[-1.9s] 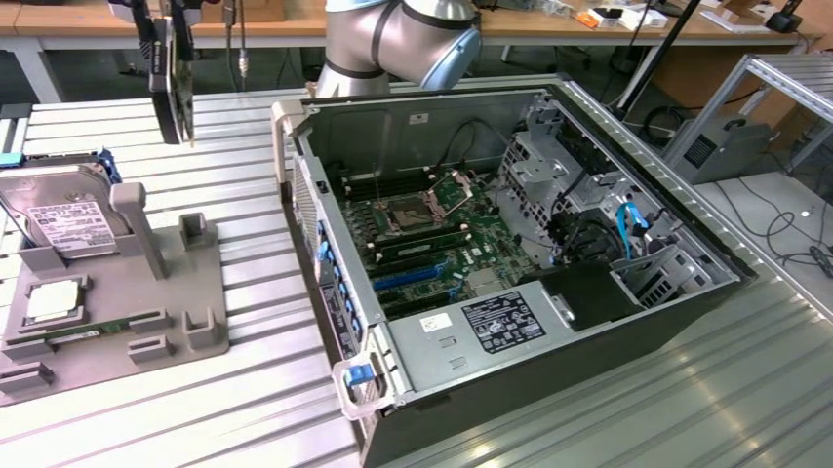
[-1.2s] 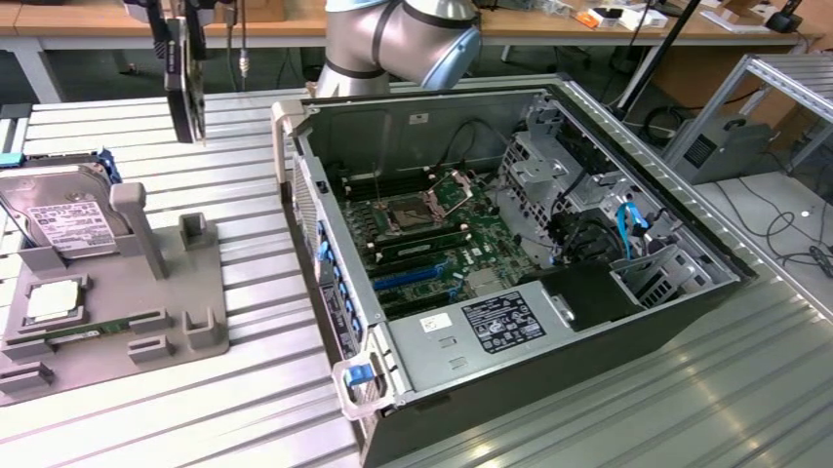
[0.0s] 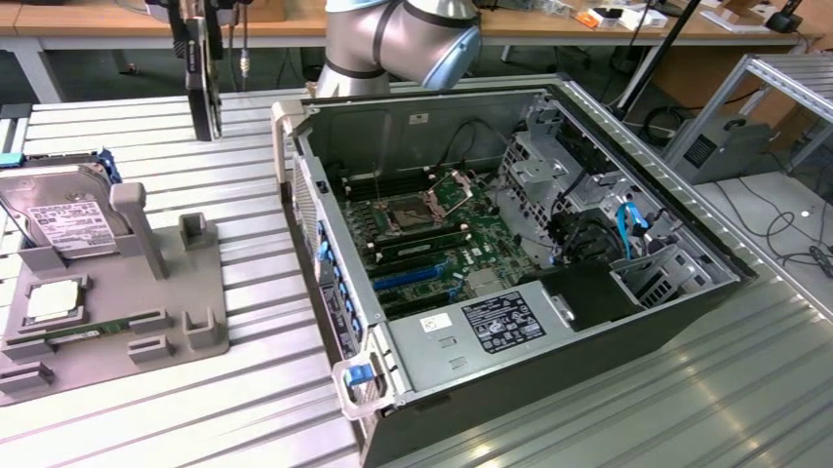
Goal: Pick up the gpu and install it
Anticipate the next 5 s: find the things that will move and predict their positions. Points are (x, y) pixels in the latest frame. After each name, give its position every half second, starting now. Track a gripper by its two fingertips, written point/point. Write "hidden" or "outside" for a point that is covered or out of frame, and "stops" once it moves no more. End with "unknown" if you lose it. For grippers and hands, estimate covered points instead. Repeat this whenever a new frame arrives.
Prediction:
graphics card: (203, 75) (214, 75) (226, 73) (242, 72) (259, 72) (277, 72) (296, 72) (314, 73) (329, 73) (342, 73) (358, 73)
gripper: (214, 50)/(189, 49) (224, 49)/(199, 49) (233, 49)/(209, 49) (245, 49)/(221, 48) (264, 49)/(241, 49) (283, 50)/(261, 49) (295, 50)/(273, 49) (319, 51)/(298, 50) (334, 52)/(314, 51) (346, 53)/(326, 52) (358, 54)/(339, 53)

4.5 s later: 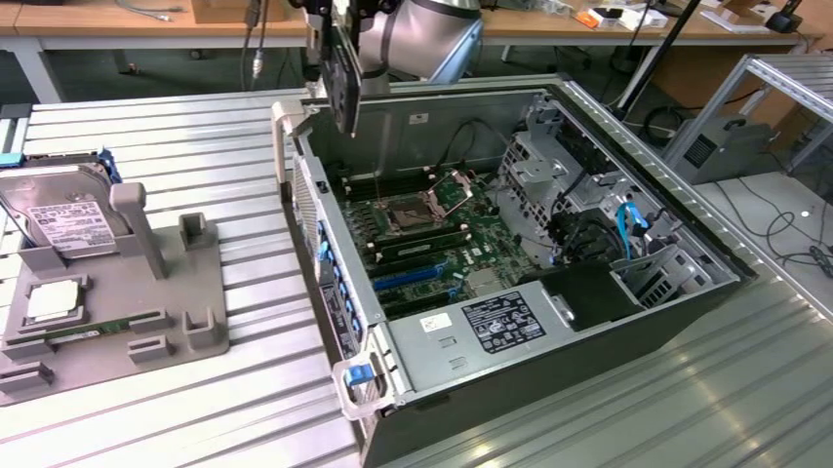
graphics card: (342, 73) (358, 73) (373, 73) (389, 73) (402, 73) (408, 74) (415, 75) (421, 76) (427, 77) (434, 78) (442, 80)
gripper: (346, 53)/(326, 52) (358, 54)/(339, 53) (371, 54)/(352, 54) (387, 55)/(369, 55) (404, 56)/(386, 56) (414, 57)/(397, 56) (422, 57)/(405, 57) (429, 58)/(412, 58) (433, 61)/(416, 61) (436, 64)/(419, 63) (443, 66)/(427, 65)

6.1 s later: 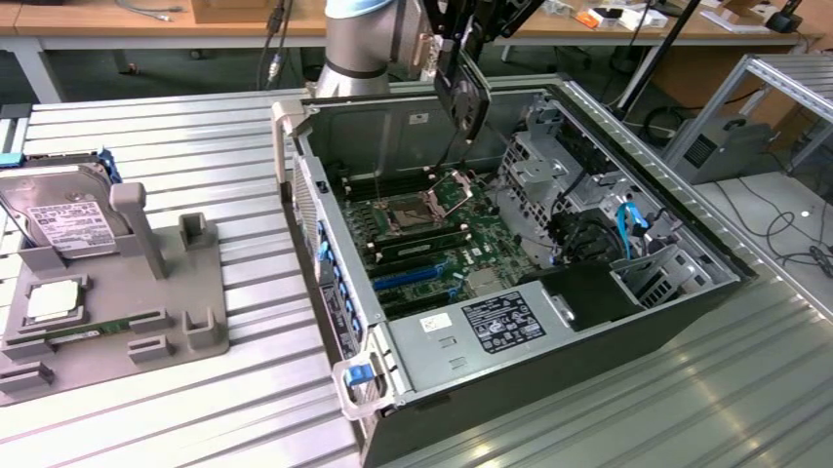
graphics card: (458, 83) (469, 89) (480, 95) (488, 99) (495, 108) (499, 115) (502, 119) (505, 127) (507, 134) (509, 139) (508, 144)
gripper: (463, 70)/(447, 70) (473, 77)/(458, 77) (486, 83)/(471, 83) (494, 86)/(480, 86) (502, 95)/(487, 95) (505, 104)/(492, 105) (508, 110)/(495, 110) (511, 119)/(498, 120) (512, 124)/(499, 124) (514, 129)/(501, 130) (516, 135)/(504, 136)

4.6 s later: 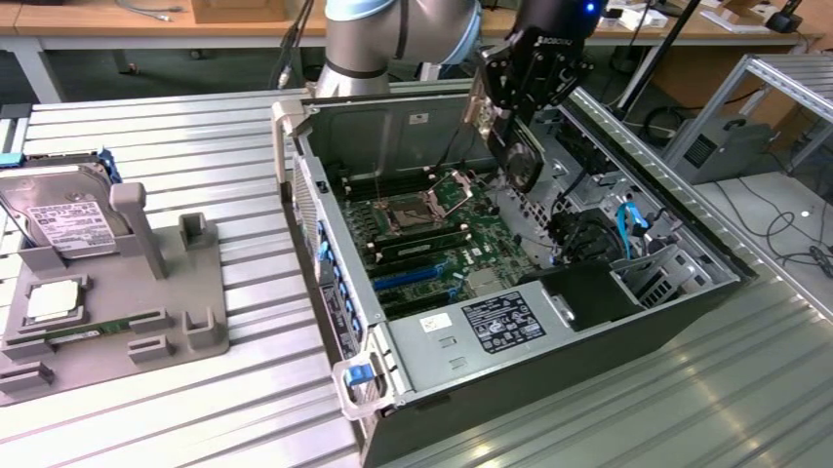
gripper: (516, 131)/(503, 132) (516, 136)/(503, 137) (513, 143)/(501, 144) (512, 147)/(499, 148) (511, 147)/(499, 148) stops

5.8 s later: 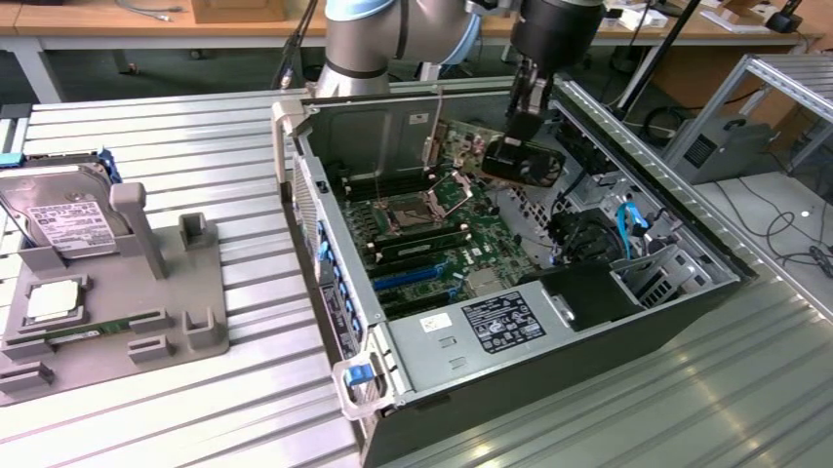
graphics card: (498, 153) (495, 154) (492, 156) (489, 159) (488, 162) (485, 162) (481, 166) (476, 170) (473, 175) (470, 180) (466, 186)
gripper: (506, 146)/(506, 155) (505, 146)/(507, 155) (503, 147)/(508, 156) (502, 148)/(509, 157) (501, 148)/(509, 157) (496, 150)/(503, 159) (490, 153)/(498, 163) (489, 157)/(495, 166) (487, 161)/(493, 170) (485, 166)/(491, 176) (480, 174)/(486, 185)

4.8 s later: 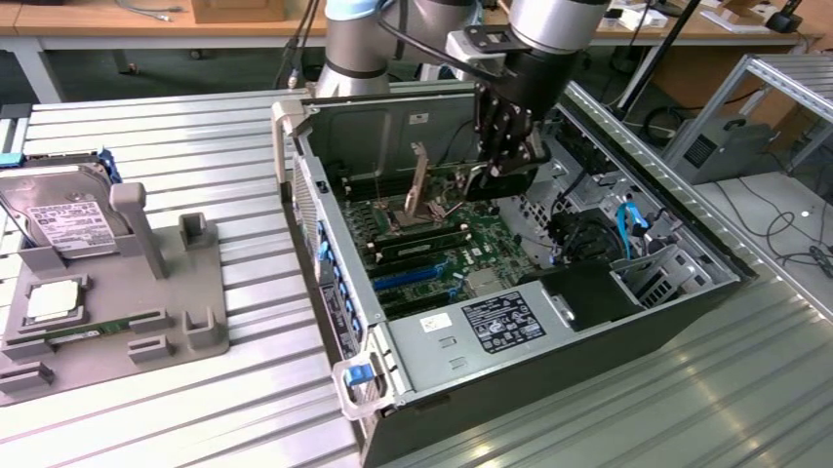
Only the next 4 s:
graphics card: (469, 183) (462, 191) (456, 204) (449, 221) (438, 231) (428, 237) (421, 243) (417, 249) (415, 255)
gripper: (482, 172)/(488, 182) (476, 178)/(481, 188) (467, 188)/(472, 199) (463, 208)/(468, 219) (451, 219)/(456, 231) (442, 225)/(447, 237) (433, 233)/(438, 245) (429, 244)/(434, 255) (428, 244)/(433, 256)

